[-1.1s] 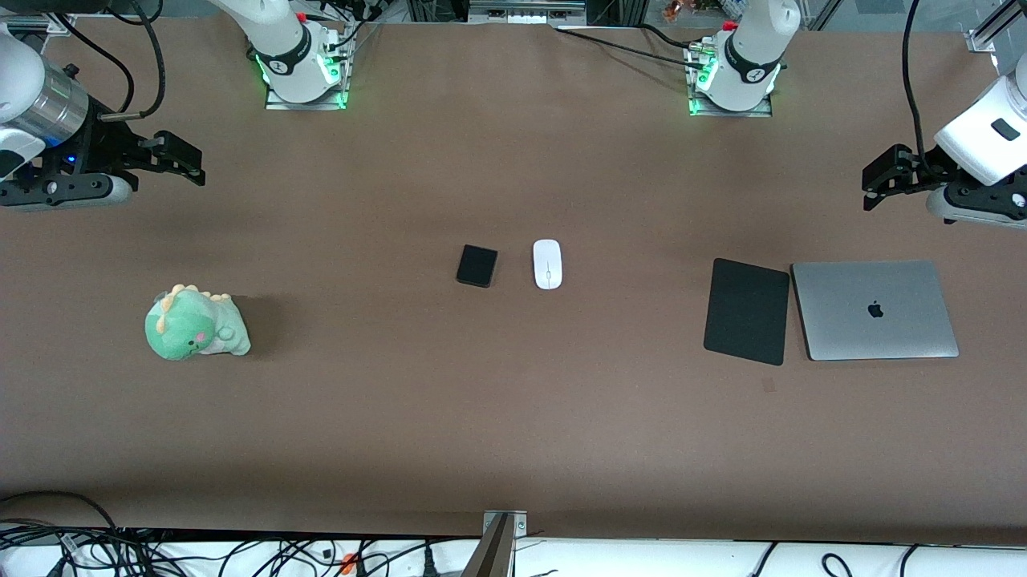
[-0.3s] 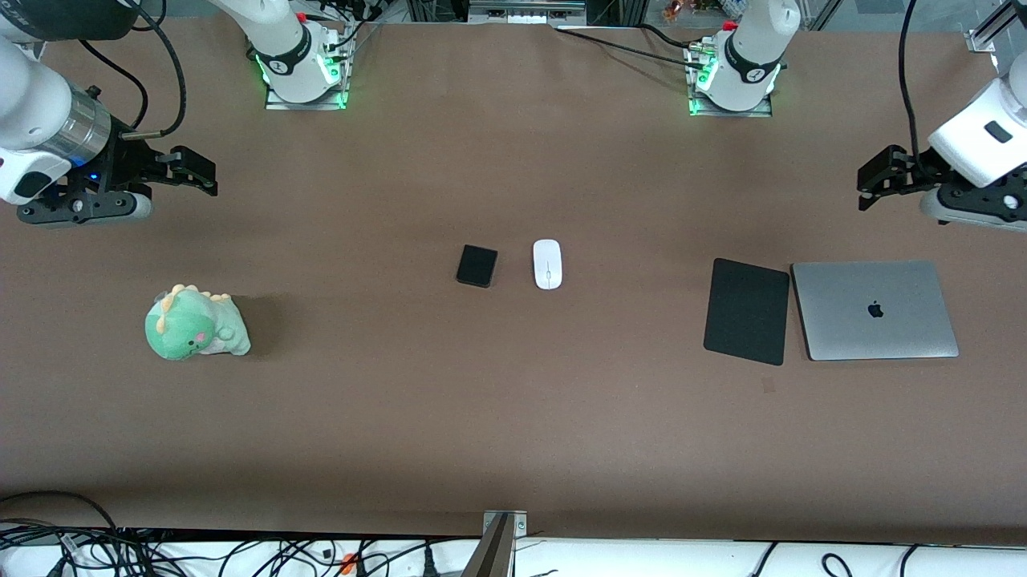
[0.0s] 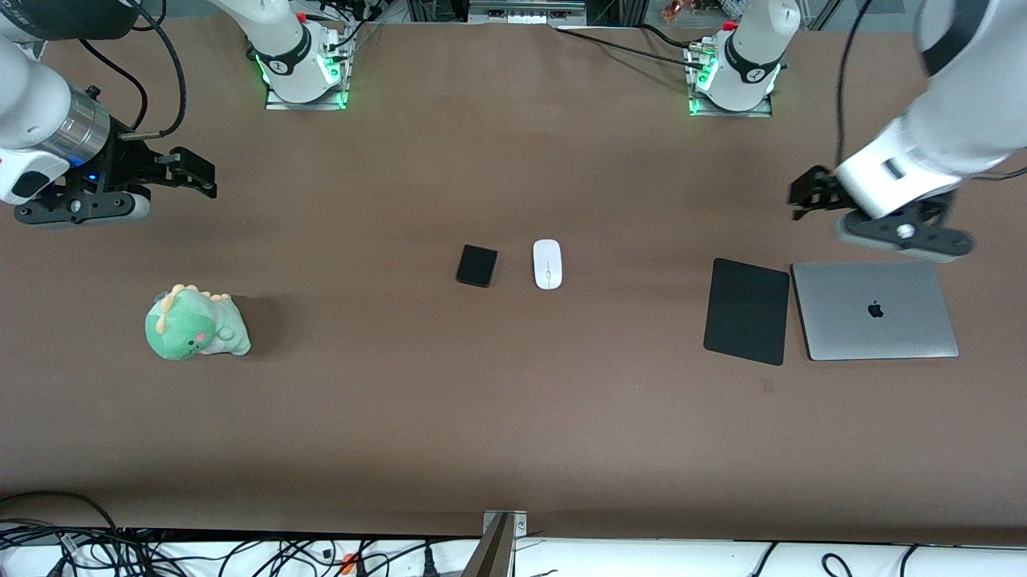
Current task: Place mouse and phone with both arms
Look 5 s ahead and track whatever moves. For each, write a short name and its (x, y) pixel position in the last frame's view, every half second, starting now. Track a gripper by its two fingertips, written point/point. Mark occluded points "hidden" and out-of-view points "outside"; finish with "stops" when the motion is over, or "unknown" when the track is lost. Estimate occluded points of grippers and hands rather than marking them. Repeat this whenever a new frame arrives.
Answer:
white computer mouse: (547, 263) (547, 263) (547, 263) (547, 263) hidden hidden hidden hidden (746, 287) (765, 292) (753, 304)
robot's left gripper: (793, 212)/(860, 225) (648, 248)/(703, 256) (554, 258)/(602, 262) (540, 261)/(582, 267) (531, 264)/(571, 268) (529, 265)/(563, 267) (551, 272)/(579, 272) (640, 285)/(672, 287) (723, 295)/(755, 301) (746, 298)/(776, 305) (733, 308)/(760, 315)
robot's right gripper: (152, 198)/(212, 192) (152, 197)/(212, 192) (151, 198)/(210, 192) (151, 199)/(210, 193) (151, 199)/(210, 193) (151, 199)/(210, 193) (165, 205)/(222, 201) (272, 231)/(322, 235) (396, 245)/(438, 254) (450, 248)/(488, 259) (461, 250)/(498, 259)

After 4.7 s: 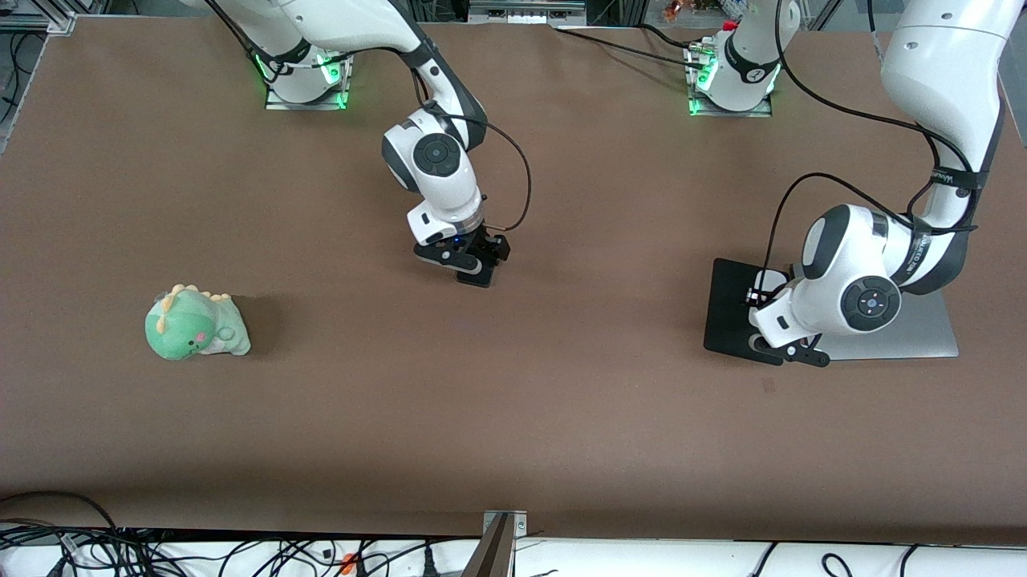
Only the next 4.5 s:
white computer mouse: (767, 293) (746, 308) stops
black folded phone: (477, 266) (477, 266) (475, 266) (408, 284) (342, 302) (298, 318) stops
robot's left gripper: (749, 299)/(778, 307) (728, 309)/(754, 316) (732, 305)/(773, 318) (776, 271)/(830, 286) (811, 242)/(877, 256) (871, 200)/(944, 206) (874, 194)/(947, 199) (877, 190)/(951, 195) stops
robot's right gripper: (457, 249)/(495, 260) (461, 250)/(498, 260) (459, 252)/(495, 261) (422, 270)/(456, 273) (319, 298)/(356, 296) (276, 308)/(312, 307) (278, 310)/(319, 309) (241, 264)/(289, 263) (167, 192)/(223, 189) (134, 193)/(193, 189)

